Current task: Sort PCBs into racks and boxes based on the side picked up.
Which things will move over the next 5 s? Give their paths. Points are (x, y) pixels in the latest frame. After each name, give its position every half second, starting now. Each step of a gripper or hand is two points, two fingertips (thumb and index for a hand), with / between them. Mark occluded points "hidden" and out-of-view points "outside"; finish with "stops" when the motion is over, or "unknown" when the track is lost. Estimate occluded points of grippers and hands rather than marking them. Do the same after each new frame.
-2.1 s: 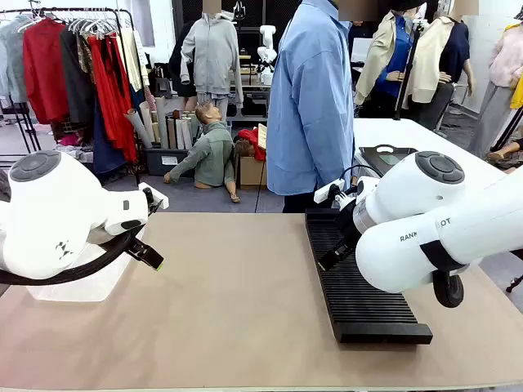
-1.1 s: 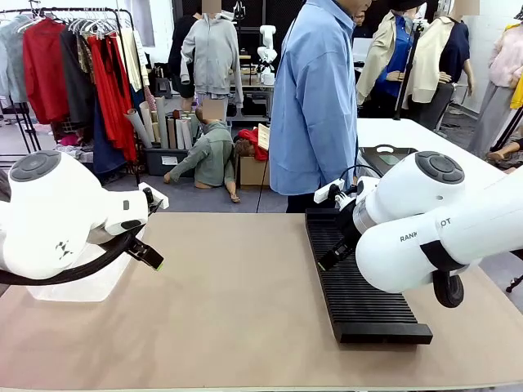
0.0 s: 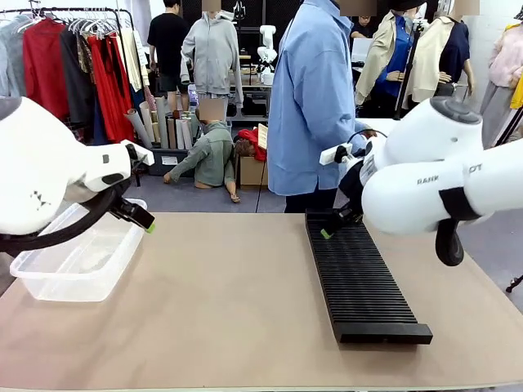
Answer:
black tray: hidden hidden (362, 151) (307, 160) (249, 176) (242, 181) (247, 183) (251, 184) (249, 186) (242, 188) (238, 189)
green circuit board: hidden hidden (354, 155) (288, 164) (228, 179) (222, 181) (228, 179) (235, 173) (237, 169) (235, 178) (231, 182)
green circuit board: hidden hidden (358, 145) (315, 157) (270, 176) (264, 182) (269, 183) (272, 184) (271, 186) (264, 187) (259, 187)
hand on the left: outside outside (342, 160)/(337, 167) (255, 159)/(255, 166) (195, 166)/(186, 177) (199, 168)/(189, 177) (219, 169)/(209, 173) (233, 163)/(229, 162) (236, 156)/(236, 156) (233, 164)/(227, 169) (229, 168)/(223, 171)
hand on the right: outside outside (360, 132)/(370, 133) (334, 145)/(344, 153) (295, 166)/(304, 178) (289, 172)/(300, 184) (293, 174)/(305, 186) (296, 175)/(309, 188) (295, 176)/(307, 189) (287, 175)/(300, 187) (281, 175)/(295, 186)
robot's left gripper: (152, 229)/(124, 216) (146, 216)/(118, 208) (119, 189)/(96, 196) (77, 164)/(68, 185) (61, 171)/(60, 195) (55, 169)/(54, 193) (55, 170)/(53, 194) (55, 170)/(53, 194) (55, 170)/(53, 194) (55, 170)/(53, 194) (61, 175)/(59, 199)
robot's right gripper: (352, 218)/(325, 233) (366, 207)/(337, 214) (383, 197)/(358, 183) (420, 181)/(407, 153) (446, 189)/(447, 155) (452, 196)/(457, 161) stops

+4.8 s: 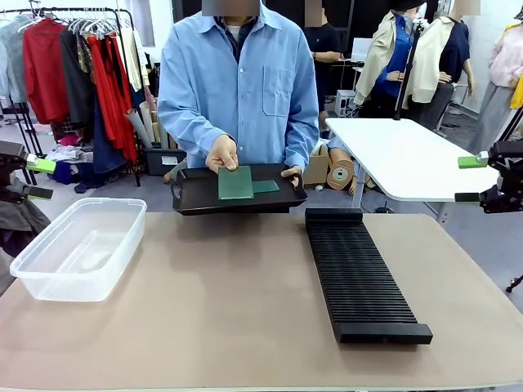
green circuit board: (235, 182) (225, 183) (221, 189) (216, 193) (215, 193) (217, 195) (220, 197) stops
hand on the left: (233, 168)/(226, 171) (224, 167)/(218, 171) (220, 172)/(214, 176) (217, 176)/(210, 178) (216, 178)/(210, 180) (218, 179)/(212, 181) (221, 181)/(215, 183) stops
hand on the right: (282, 174)/(295, 185) (279, 176)/(294, 187) (281, 174)/(295, 187) (281, 178)/(294, 192) (285, 178)/(298, 193) stops
robot's left gripper: (55, 170)/(53, 194) (90, 179)/(88, 203) (119, 170)/(123, 196) (148, 180)/(154, 206) (171, 185)/(177, 208) (197, 184)/(203, 207) (214, 187)/(217, 209) (219, 187)/(222, 204) (223, 193)/(224, 200) stops

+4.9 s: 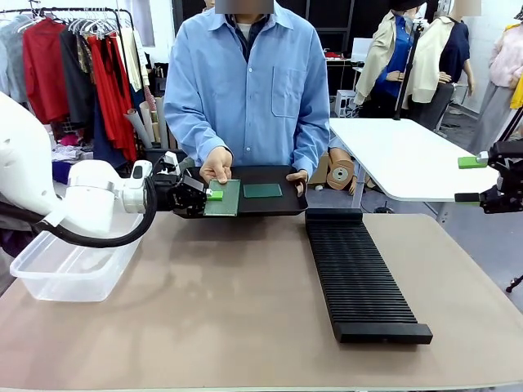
green circuit board: (222, 198) (222, 198) (211, 192) (200, 186) (167, 181) (94, 205) (79, 217) (83, 229) (88, 239) (92, 244) (96, 249)
hand on the left: (223, 181)/(217, 184) (223, 182)/(217, 185) (207, 184)/(203, 192) (192, 187)/(188, 200) (181, 188)/(178, 201) (184, 184)/(181, 197) (185, 181)/(183, 195) (182, 183)/(181, 196) stops
hand on the right: (287, 178)/(300, 194) (284, 178)/(296, 194) (285, 180)/(297, 196) (286, 182)/(298, 199) (287, 182)/(299, 198) (289, 182)/(301, 197) (288, 184)/(299, 198) (285, 184)/(295, 196) (278, 183)/(289, 195) (267, 185)/(278, 196) (256, 186)/(268, 198)
robot's left gripper: (223, 197)/(223, 198) (223, 197)/(223, 198) (223, 197)/(223, 198) (214, 191)/(215, 191) (162, 179)/(162, 180) (90, 207)/(89, 207) (81, 216)/(80, 216) (85, 228)/(84, 228) (94, 238)/(93, 238) (98, 252)/(97, 252) (102, 251)/(101, 251)

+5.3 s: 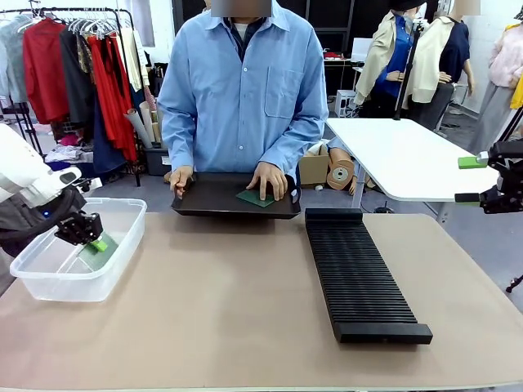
green circuit board: (98, 252) (95, 258) (92, 262) stops
green circuit board: (257, 198) (256, 194) (258, 192) (262, 194) (265, 197) (265, 191) (260, 175) (254, 167) (250, 169) stops
hand on the right: (249, 187)/(262, 198) (252, 188)/(266, 195) (256, 188)/(271, 193) (260, 189)/(269, 190) (264, 190)/(262, 187) (264, 181)/(263, 182) (258, 165)/(261, 170) (251, 158)/(256, 163) (247, 158)/(252, 163) stops
robot's left gripper: (104, 249)/(98, 251) (104, 241)/(85, 246) (105, 232)/(77, 236) (106, 231)/(77, 235) (111, 214)/(85, 222) (111, 180)/(101, 198) (108, 161)/(111, 183) (109, 160)/(114, 182) (109, 160)/(114, 183) (109, 164)/(113, 187) (107, 165)/(112, 188)
robot's right gripper: (454, 198)/(458, 164) (454, 198)/(458, 164) (454, 198)/(458, 164) (454, 198)/(458, 164) (454, 198)/(458, 164) (454, 198)/(458, 164) (454, 198)/(458, 164) (454, 198)/(458, 164) (454, 198)/(458, 164) (450, 197)/(454, 163) (427, 193)/(430, 162)

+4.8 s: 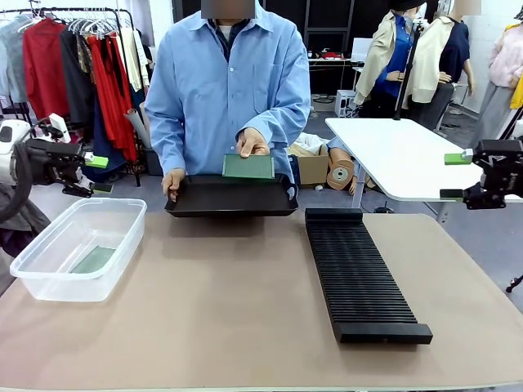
green circuit board: (248, 167) (252, 170) (257, 171) (261, 170) (265, 171) (268, 171) (271, 171) (274, 171) (273, 171) (271, 171) (270, 174)
hand on the right: (244, 156)/(250, 161) (248, 160)/(253, 164) (252, 160)/(259, 164) (257, 160)/(262, 164) (261, 160)/(266, 164) (264, 161)/(269, 164) (266, 161)/(272, 165) (269, 162)/(274, 165) (268, 161)/(274, 165) (266, 161)/(272, 165) (265, 164)/(270, 167)
robot's right gripper: (437, 194)/(441, 161) (407, 192)/(409, 163) (368, 187)/(371, 160) (340, 189)/(342, 165) (324, 182)/(327, 159) (305, 181)/(309, 157) (292, 181)/(294, 158) (287, 178)/(288, 155) (281, 173)/(282, 156) (279, 168)/(279, 163) (277, 168)/(277, 168)

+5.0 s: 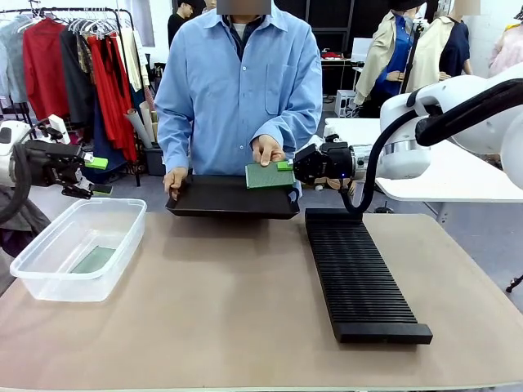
green circuit board: (270, 174) (270, 175) (271, 175) (271, 175) (271, 175) (277, 174) (303, 171) (329, 168) (348, 198) (360, 220) (360, 226)
hand on the right: (265, 164)/(270, 167) (265, 165)/(270, 168) (265, 165)/(270, 168) (269, 170)/(275, 178) (275, 177)/(281, 190) (281, 184)/(287, 199) (289, 186)/(289, 200) (297, 189)/(292, 201) stops
robot's right gripper: (277, 168)/(277, 168) (278, 168)/(278, 168) (278, 168)/(278, 168) (278, 168)/(278, 168) (278, 168)/(278, 168) (278, 168)/(278, 168) (294, 160)/(294, 160) (340, 163)/(340, 162) (360, 195)/(360, 195) (372, 212)/(372, 212) (367, 220)/(367, 220)

